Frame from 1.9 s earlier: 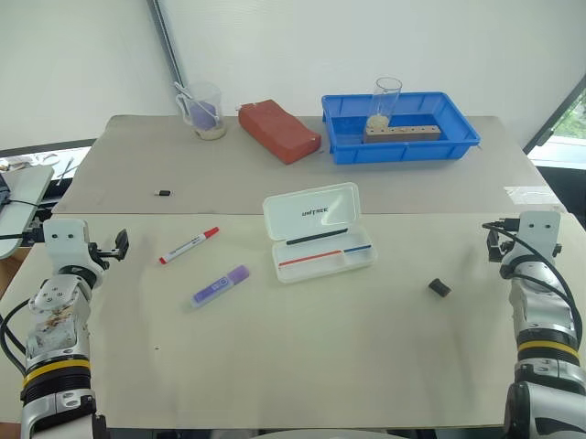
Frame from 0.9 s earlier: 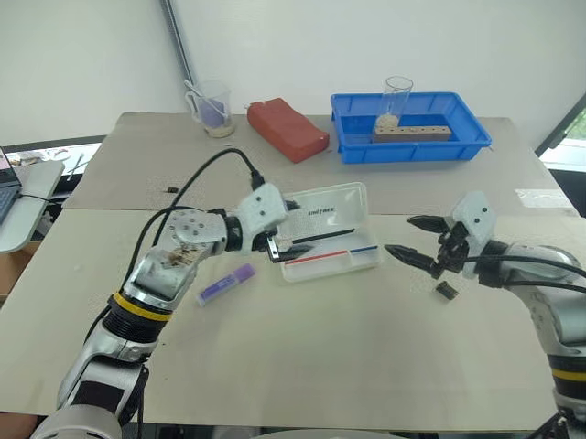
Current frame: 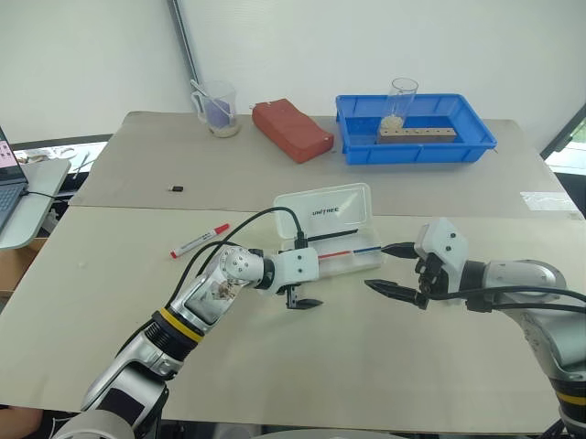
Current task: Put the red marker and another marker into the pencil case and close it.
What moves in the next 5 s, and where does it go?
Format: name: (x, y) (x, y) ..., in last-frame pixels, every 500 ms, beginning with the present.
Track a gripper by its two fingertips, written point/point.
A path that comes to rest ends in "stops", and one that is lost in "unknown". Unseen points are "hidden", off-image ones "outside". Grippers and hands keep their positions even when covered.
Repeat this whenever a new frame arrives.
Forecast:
translucent white pencil case: (327, 231) (330, 241) (333, 251) (336, 259) (333, 253) (339, 254) (334, 256) stops
left gripper: (311, 262)/(323, 303) (311, 272)/(317, 307) (311, 281)/(311, 312) (309, 273)/(302, 315) (238, 216)/(253, 252) (235, 220)/(252, 258) (265, 241)/(271, 290) (250, 246)/(258, 291) (224, 240)/(238, 278) (196, 235)/(216, 261) (189, 238)/(201, 249)
right gripper: (380, 250)/(363, 282) (373, 251)/(360, 285) (367, 253)/(356, 289) (362, 252)/(353, 290) (355, 242)/(346, 280) (347, 243)/(338, 265) (340, 270)/(337, 275) (337, 277)/(334, 281) (333, 261)/(328, 271) (323, 209)/(312, 244) (317, 181)/(301, 230)

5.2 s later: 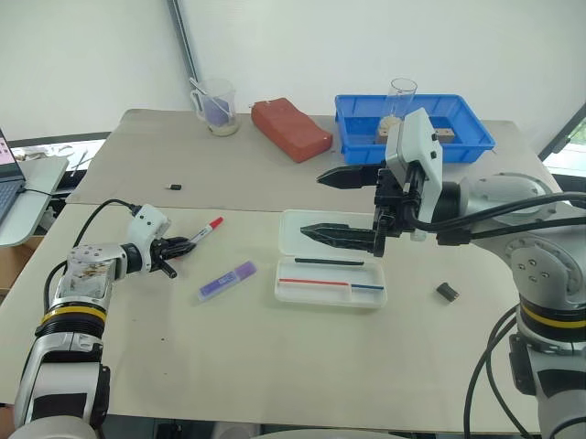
white marker with red cap: (198, 238) (255, 236) (324, 262) (324, 269) stops
purple highlighter marker: (228, 282) (228, 282) (228, 282) (228, 282) (235, 281) (269, 279) (304, 276) (308, 288) (316, 294) stops
left gripper: (190, 240)/(196, 245) (246, 235)/(250, 243) (313, 251)/(315, 267) (301, 239)/(306, 280) (228, 257)/(244, 287) (262, 263)/(271, 287) (297, 268)/(299, 286) (305, 275)/(305, 296) (315, 271)/(314, 301) (331, 261)/(326, 309) (348, 256)/(341, 312)
right gripper: (316, 180)/(299, 230) (348, 223)/(331, 265) (363, 254)/(347, 293) (355, 244)/(338, 284) (327, 235)/(314, 278) (347, 242)/(332, 282) (366, 249)/(351, 286) (373, 263)/(360, 302) (372, 263)/(357, 304) (409, 271)/(392, 305) (453, 280)/(434, 308)

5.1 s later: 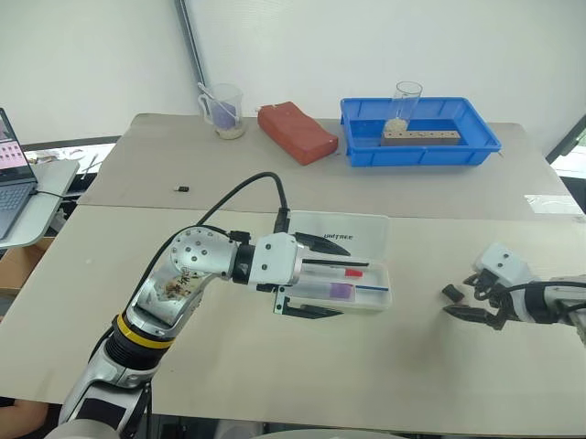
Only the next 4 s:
translucent white pencil case: (337, 261) (337, 261) (337, 261) (337, 261) (337, 261) (339, 263) (342, 275) (342, 287) (339, 287)
small black eraser: (453, 294) (419, 283) (381, 284) (370, 294) (370, 296) (372, 297) (375, 298) hidden hidden
left gripper: (352, 255)/(344, 313) (341, 261)/(335, 317) (331, 266)/(325, 321) (305, 245)/(301, 295) (292, 208)/(290, 233) (297, 196)/(297, 200) (303, 244)/(304, 248) (306, 287)/(306, 291) (261, 247)/(270, 272)
right gripper: (462, 282)/(442, 308) (419, 278)/(413, 289) (379, 280)/(378, 289) (374, 258)/(365, 282) (380, 214)/(357, 249) (379, 189)/(349, 225) (380, 206)/(355, 245) (382, 235)/(363, 271) (405, 245)/(384, 277)

